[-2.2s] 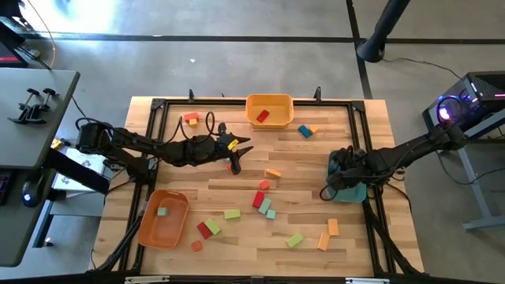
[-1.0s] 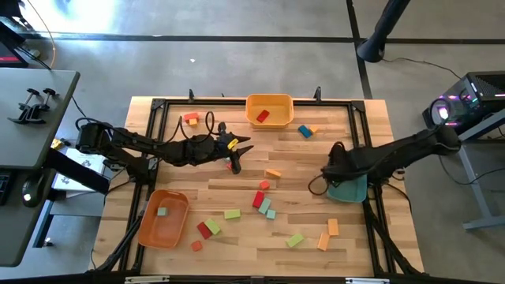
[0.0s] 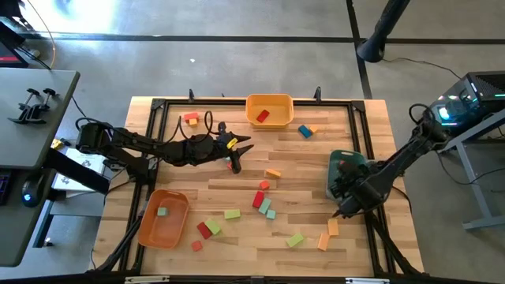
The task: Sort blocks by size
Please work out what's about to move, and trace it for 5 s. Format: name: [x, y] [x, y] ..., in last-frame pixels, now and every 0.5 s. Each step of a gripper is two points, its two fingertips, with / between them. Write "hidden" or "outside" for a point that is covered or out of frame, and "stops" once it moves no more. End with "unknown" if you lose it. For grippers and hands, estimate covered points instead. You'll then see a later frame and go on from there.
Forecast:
small teal cube: [271, 214] [271, 214] [271, 214] [271, 214] [271, 214] [271, 214] [270, 213] [269, 213] [268, 212] [274, 207] [277, 188]
robot's left gripper: [251, 139]/[254, 145] [251, 139]/[254, 144] [255, 149]/[256, 155] [252, 186]/[252, 194] [248, 181]/[249, 188] [249, 181]/[250, 188] [256, 182]/[257, 188] [257, 181]/[257, 188] [257, 181]/[258, 188] [257, 180]/[258, 186] [270, 179]/[268, 186]
robot's right gripper: [340, 175]/[352, 169] [342, 180]/[354, 176] [310, 188]/[317, 176] [298, 211]/[298, 197] [293, 220]/[290, 207] [278, 216]/[275, 203] [274, 217]/[272, 203] [271, 219]/[269, 206] [271, 218]/[266, 206] [273, 213]/[271, 207] [277, 185]/[276, 178]

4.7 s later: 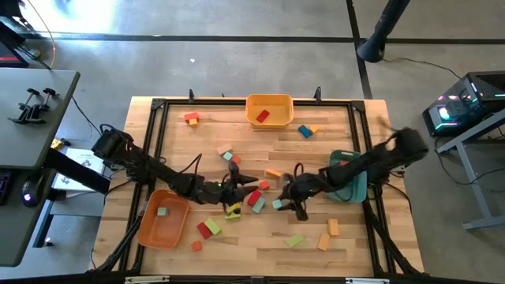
small teal cube: [277, 204] [278, 177] [272, 169] [266, 177] [264, 181] [264, 181] [264, 181] [264, 181] [250, 180] hidden hidden
robot's left gripper: [259, 180]/[259, 186] [272, 171]/[269, 180] [270, 163]/[266, 174] [271, 173]/[267, 184] [271, 181]/[268, 190] [270, 179]/[268, 186] [270, 173]/[268, 182] [269, 176]/[268, 181] [261, 169]/[261, 174] [191, 188]/[193, 194] [178, 209]/[182, 213]
robot's right gripper: [278, 209]/[276, 203] [277, 180]/[276, 174] [273, 166]/[273, 160] [266, 188]/[263, 182] [263, 184]/[261, 178] [263, 184]/[261, 178] [263, 185]/[261, 178] [264, 187]/[262, 180] [264, 184]/[262, 174] [266, 193]/[262, 182] [267, 196]/[263, 185]

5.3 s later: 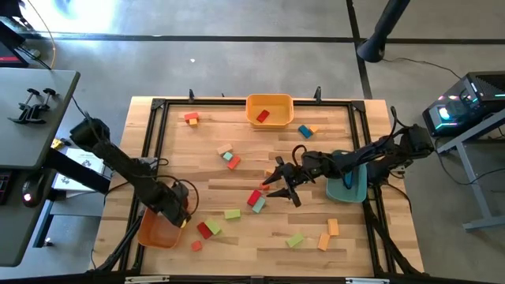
long red-orange block: [234, 162] [234, 162] [234, 162] [234, 162] [234, 162] [234, 162] [234, 162] [241, 171] [254, 136] [266, 119] [271, 116]
robot's left gripper: [173, 208]/[179, 214] [178, 211]/[184, 218] [225, 160]/[229, 170] [227, 166]/[230, 173] [221, 169]/[227, 176] [227, 164]/[234, 173] [227, 163]/[233, 168] [237, 181]/[239, 184] [252, 136]/[254, 139] [264, 112]/[266, 115] [268, 108]/[272, 114]
robot's right gripper: [267, 196]/[263, 185] [266, 196]/[262, 185] [271, 178]/[270, 165] [267, 164]/[269, 153] [265, 163]/[268, 153] [265, 164]/[268, 154] [266, 165]/[268, 154] [279, 162]/[282, 152] [283, 161]/[286, 151] [285, 156]/[289, 146] [284, 156]/[289, 146]

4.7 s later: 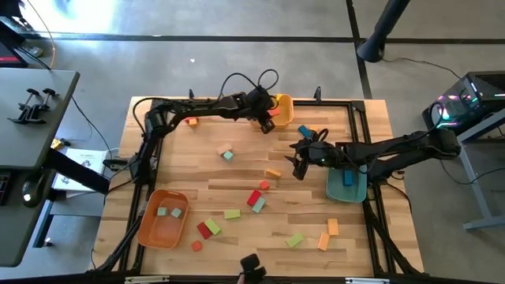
robot's left gripper: [268, 112]/[270, 116] [267, 105]/[271, 112] [262, 119]/[264, 125] [254, 151]/[255, 157] stops
robot's right gripper: [285, 156]/[289, 146] [285, 156]/[289, 146] [280, 168]/[284, 157] [278, 190]/[278, 179] [321, 227]/[328, 219] [334, 222]/[344, 219] [330, 224]/[341, 222] [330, 225]/[340, 223] [320, 210]/[326, 208] [336, 172]/[342, 171] [334, 173]/[341, 171]

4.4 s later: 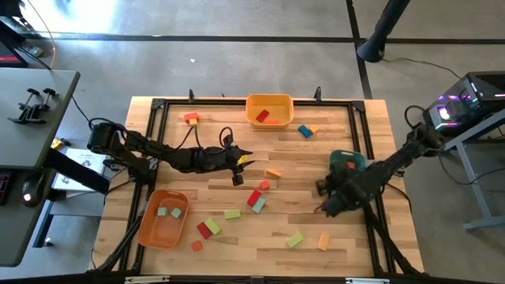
robot's right gripper: [332, 174]/[338, 172] [334, 173]/[341, 172] [334, 173]/[343, 171] [319, 150]/[328, 146] [314, 121]/[322, 117] [312, 124]/[323, 119] [309, 133]/[319, 127] [310, 132]/[315, 128] [313, 136]/[321, 130] [307, 129]/[316, 124] [305, 128]/[312, 124]

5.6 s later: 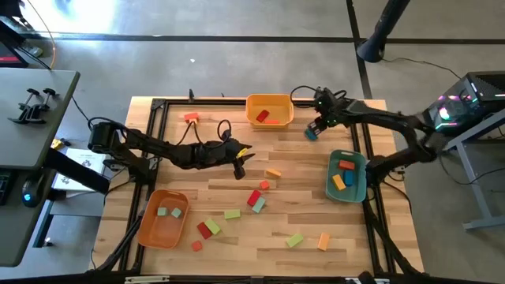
small yellow-orange cube: [311, 126] [297, 142] [289, 150] [283, 154] [281, 156] [280, 157] [279, 159] [258, 168] [234, 178] hidden hidden
robot's left gripper: [252, 148]/[255, 153] [257, 147]/[259, 153] [268, 156]/[268, 164] [281, 154]/[280, 168] [282, 149]/[284, 161] [283, 153]/[284, 160] [282, 157]/[283, 163] [265, 164]/[265, 171] [205, 183]/[207, 189] [167, 215]/[171, 219] [166, 219]/[171, 224]
robot's right gripper: [319, 123]/[324, 120] [295, 144]/[296, 139] [290, 155]/[288, 149] [279, 158]/[278, 152] [280, 157]/[278, 151] [280, 157]/[278, 151] [283, 162]/[279, 152] [281, 164]/[282, 153] [282, 172]/[281, 160] stops

